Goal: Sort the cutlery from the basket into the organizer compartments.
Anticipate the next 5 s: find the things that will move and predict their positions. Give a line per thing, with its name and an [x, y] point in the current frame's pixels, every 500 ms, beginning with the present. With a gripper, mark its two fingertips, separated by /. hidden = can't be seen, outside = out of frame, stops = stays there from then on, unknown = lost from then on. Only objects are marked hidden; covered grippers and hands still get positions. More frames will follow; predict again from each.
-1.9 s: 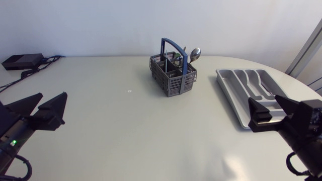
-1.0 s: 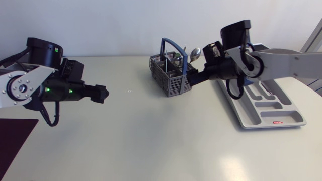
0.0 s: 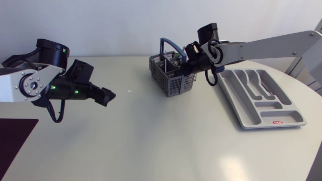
gray cutlery basket with blue handle: [173, 72] [184, 92] [192, 107] [192, 107] [192, 107] [184, 107] [168, 107] [159, 107] stops
blue chopstick: [166, 66] [176, 87] [182, 104] [182, 104] [182, 104] [176, 105] [162, 108] [155, 109] stops
blue chopstick: [166, 67] [176, 88] [182, 105] [182, 105] [182, 105] [176, 106] [163, 109] [155, 110] stops
small metal spoon: hidden hidden [195, 124] [195, 124] [195, 124] [193, 124] [187, 119] [183, 116] stops
robot's left gripper: [100, 92]/[116, 100] [102, 95]/[118, 103] [122, 83]/[136, 92] [146, 87]/[148, 88] [161, 87]/[161, 87] [156, 99]/[156, 99] [133, 109]/[133, 109] [123, 116]/[123, 116] [128, 118]/[128, 118] [126, 118]/[126, 118] [115, 103]/[118, 110]
robot's right gripper: [181, 72]/[184, 71] [202, 98]/[205, 97] [211, 114]/[224, 105] [236, 121]/[238, 120] [226, 121]/[227, 121] [217, 113]/[217, 113] [197, 101]/[197, 101] [189, 92]/[189, 92] [194, 99]/[194, 99] [193, 98]/[193, 98] [201, 102]/[207, 99]

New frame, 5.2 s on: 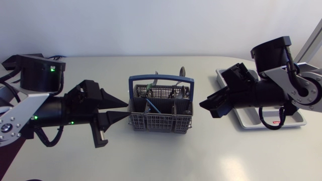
blue chopstick: [156, 109] [157, 109] [157, 110] [157, 110] [148, 97] [138, 84] [135, 83] [137, 81] [137, 83] [181, 77] [236, 75]
robot's left gripper: [128, 109]/[131, 118] [145, 115]/[147, 124] [149, 111]/[151, 119] [152, 109]/[152, 110] [144, 95]/[144, 95] [139, 71]/[139, 71] [132, 61]/[132, 61] [134, 61]/[134, 61] [135, 53]/[137, 57] [101, 15]/[108, 15] [144, 67]/[158, 90]
robot's right gripper: [199, 106]/[208, 100] [192, 113]/[202, 103] [184, 125]/[194, 113] [177, 135]/[187, 120] [175, 138]/[184, 122] [165, 128]/[175, 110] [145, 116]/[156, 97] [140, 104]/[144, 99] [142, 104]/[142, 103] [178, 102]/[178, 102] [239, 88]/[240, 88]

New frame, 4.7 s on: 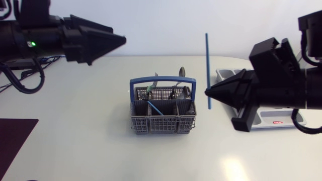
blue chopstick: [208, 71] [255, 77] [251, 89] [247, 95] [243, 100] [238, 105] stops
robot's left gripper: [117, 38]/[130, 50] [153, 85]/[164, 108] [165, 87]/[172, 111] [162, 92]/[167, 118] [157, 101]/[162, 127] [154, 114]/[158, 140] [153, 116]/[158, 139] [155, 116]/[160, 139] [155, 117]/[160, 140] [156, 117]/[161, 140] [156, 119]/[161, 142]
robot's right gripper: [206, 93]/[207, 93] [251, 94]/[251, 93] [250, 102]/[251, 102] [243, 108]/[243, 108] [239, 110]/[246, 109] [219, 100]/[228, 93] [202, 110]/[208, 102] [192, 112]/[197, 106] [189, 114]/[193, 110] [189, 115]/[190, 114] [187, 114]/[187, 114]

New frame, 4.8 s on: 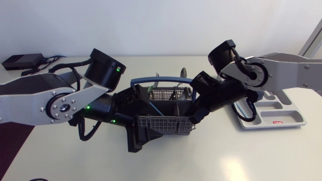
small metal spoon: [188, 116] [190, 111] [192, 106] [208, 100] [252, 100] [277, 111] [281, 118] [281, 120] [282, 121] [282, 121] hidden
robot's left gripper: [156, 118]/[161, 142] [157, 120]/[162, 143] [157, 121]/[162, 145] [158, 122]/[162, 146] [158, 122]/[162, 147] [159, 123]/[163, 147] [159, 123]/[163, 147] [156, 120]/[161, 145] [144, 116]/[150, 140] [144, 104]/[153, 126] [142, 103]/[151, 123]
robot's right gripper: [186, 115]/[187, 115] [188, 108]/[188, 108] [190, 99]/[190, 99] [211, 94]/[211, 94] [253, 100]/[253, 100] [275, 111]/[275, 111] [277, 117]/[278, 117] [268, 110]/[276, 109] [226, 95]/[235, 88] [206, 113]/[214, 104] [199, 115]/[206, 105]

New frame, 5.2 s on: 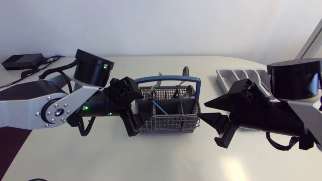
gray cutlery basket with blue handle: [168, 107] [168, 107] [168, 106] [167, 106] [167, 106] [167, 106] [167, 106] [167, 106] [167, 106] [169, 110] [171, 113]
robot's left gripper: [143, 101]/[152, 121] [140, 95]/[150, 113] [142, 96]/[152, 113] [134, 93]/[145, 113] [134, 102]/[144, 123] stops
robot's right gripper: [197, 116]/[204, 105] [193, 121]/[201, 110] [183, 123]/[191, 111] [163, 114]/[171, 104] [158, 109]/[165, 102] [157, 109]/[162, 104] [157, 109]/[162, 104] [154, 109]/[159, 104] [155, 108]/[156, 107] [158, 111]/[159, 110] [161, 114]/[161, 114]

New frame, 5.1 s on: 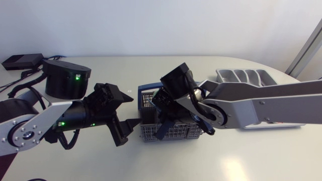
blue chopstick: hidden [165, 115] [169, 112] [184, 106] [232, 89] [248, 90] [243, 97] [237, 105] stops
robot's left gripper: [133, 104]/[143, 125] [135, 105]/[145, 127] [140, 118]/[148, 143] [141, 120]/[148, 147] [140, 119]/[147, 146] [137, 119]/[144, 145] [135, 120]/[142, 145] [133, 119]/[141, 144] [132, 127]/[138, 144] [144, 147]/[145, 149] [144, 140]/[144, 140]
robot's right gripper: [162, 115]/[162, 114] [165, 120]/[165, 120] [167, 115]/[168, 115] [171, 110]/[172, 110] [227, 85]/[228, 85] [246, 88]/[247, 88] [240, 97]/[240, 97] [234, 99]/[240, 98] [219, 85]/[225, 84] [203, 89]/[203, 89] [195, 94]/[195, 94]

